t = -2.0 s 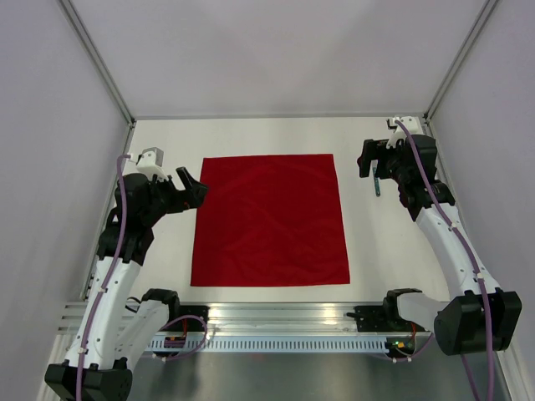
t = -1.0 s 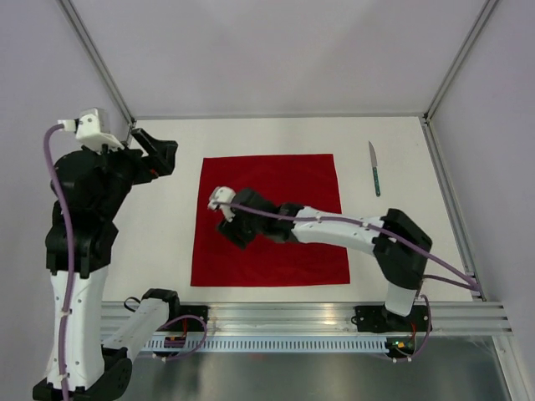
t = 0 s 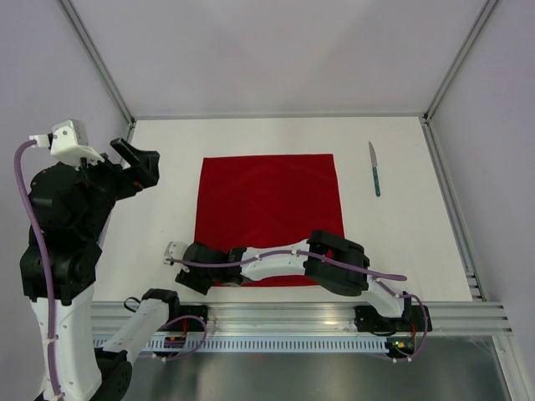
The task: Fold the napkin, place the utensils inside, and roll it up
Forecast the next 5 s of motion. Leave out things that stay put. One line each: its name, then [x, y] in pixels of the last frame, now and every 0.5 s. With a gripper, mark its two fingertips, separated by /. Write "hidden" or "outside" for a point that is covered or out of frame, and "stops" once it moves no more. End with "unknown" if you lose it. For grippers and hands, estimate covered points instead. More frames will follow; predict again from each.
red cloth napkin: [270, 221] [270, 221] [271, 220] [275, 216] [282, 210] [289, 203] [292, 201] [293, 200] stops
robot's left gripper: [123, 162]/[156, 151] [124, 165]/[157, 154] [124, 165]/[157, 154] [131, 164]/[163, 154] [144, 158]/[174, 149] [152, 153]/[182, 144] [155, 150]/[185, 142] [157, 150]/[187, 141] [160, 149]/[189, 141] stops
robot's right gripper: [193, 284]/[200, 267] [196, 276]/[197, 273] [200, 271]/[200, 271] [206, 237]/[206, 237] [249, 189]/[249, 189] [281, 167]/[281, 167] [299, 161]/[299, 161] [310, 157]/[310, 157] [318, 159]/[318, 159] [321, 156]/[321, 156] [325, 156]/[325, 156]

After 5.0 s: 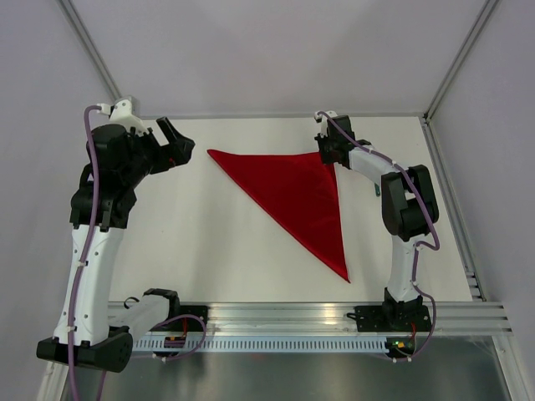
green-handled knife: [374, 169] [374, 169] [374, 169] [374, 169] [374, 169] [374, 169] [373, 169] [367, 170] [313, 184] [274, 201] [267, 204]
robot's left gripper: [163, 149]/[192, 142] [165, 151]/[193, 143] [167, 152]/[195, 144] [169, 156]/[197, 149] [184, 166]/[209, 160] [188, 170]/[212, 165] [188, 170]/[212, 165] [187, 170]/[211, 165] [182, 163]/[207, 157] stops
robot's right gripper: [325, 156]/[325, 156] [326, 156]/[326, 156] [327, 160]/[328, 160] [332, 153]/[342, 150] [375, 162]/[386, 162] [369, 173]/[378, 172] [372, 172]/[376, 172] [373, 176]/[373, 176] [312, 180]/[312, 179] [279, 202]/[280, 202] [271, 206]/[271, 206]

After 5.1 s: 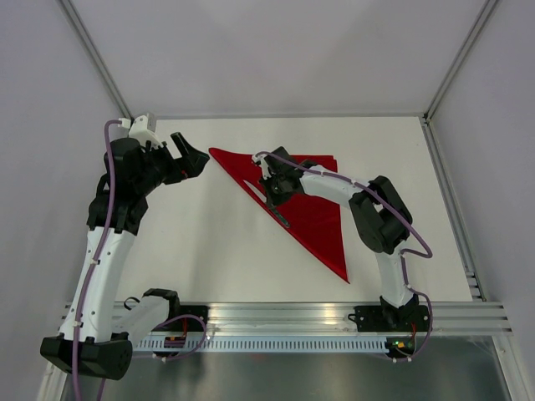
robot's left gripper: [182, 162]/[207, 156] [182, 162]/[207, 156] [183, 162]/[208, 156] [183, 162]/[208, 156] [210, 156]/[234, 155] [275, 222]/[297, 238] [306, 256]/[319, 281] [327, 262]/[335, 286] [339, 269]/[344, 285] [345, 277]/[347, 282] [347, 280]/[347, 281]
robot's right gripper: [270, 205]/[270, 205] [270, 207]/[271, 207] [271, 207]/[271, 207] [269, 209]/[273, 207] [282, 179]/[291, 175] [352, 165]/[363, 164] [365, 175]/[376, 175] stops

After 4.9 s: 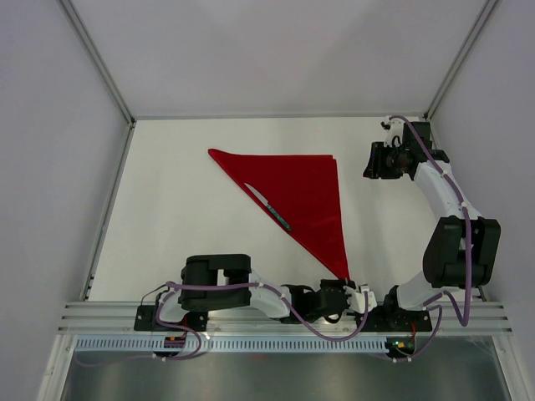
red cloth napkin: [296, 198] [294, 195] [291, 192] [289, 189] [287, 185] stops
robot's left gripper: [347, 280]/[347, 281] [347, 279]/[347, 279] [341, 246]/[341, 246] [288, 199]/[288, 199] [267, 184]/[267, 184] [258, 179]/[258, 179] [252, 180]/[252, 180] [249, 180]/[249, 180] [242, 181]/[252, 178] [215, 167]/[225, 161] [214, 165]/[222, 157]

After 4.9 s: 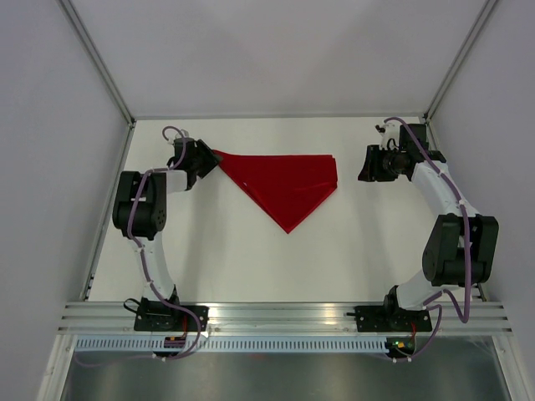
red cloth napkin: [283, 183] [283, 183] [285, 184] [285, 183] [289, 185] [292, 187] [297, 190] [303, 194] [305, 198] [307, 202] [307, 206]
robot's left gripper: [214, 166]/[222, 158] [219, 162]/[220, 161] [220, 164]/[220, 164] [230, 153]/[230, 153] [256, 162]/[256, 162] [267, 184]/[267, 184] [276, 198]/[276, 198] [281, 207]/[281, 207] [289, 214]/[289, 214] [301, 222]/[301, 222] [310, 229]/[310, 229]
robot's right gripper: [360, 177]/[369, 177] [357, 178]/[366, 177] [341, 185]/[350, 183] [314, 200]/[321, 197] [311, 202]/[317, 199] [311, 202]/[318, 199] [313, 200]/[320, 196] [317, 199]/[324, 196] [319, 205]/[326, 202] stops

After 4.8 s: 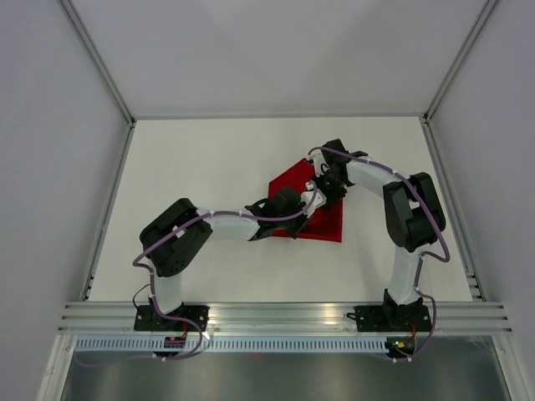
robot's left gripper: [307, 227]/[307, 227] [316, 233]/[316, 233] [322, 235]/[322, 235] [323, 232]/[326, 238] [331, 229]/[334, 234] [332, 234]/[333, 234] [337, 236]/[337, 236] [333, 224]/[338, 232] [290, 209]/[295, 211] [259, 229]/[260, 229] [270, 226]/[271, 225]
robot's right gripper: [322, 207]/[328, 204] [322, 207]/[328, 204] [322, 207]/[328, 204] [322, 207]/[328, 204] [322, 207]/[328, 204] [322, 207]/[328, 204] [322, 207]/[328, 204] [322, 207]/[329, 204] [327, 197]/[336, 192] [358, 215]/[362, 212] [361, 228]/[362, 227]

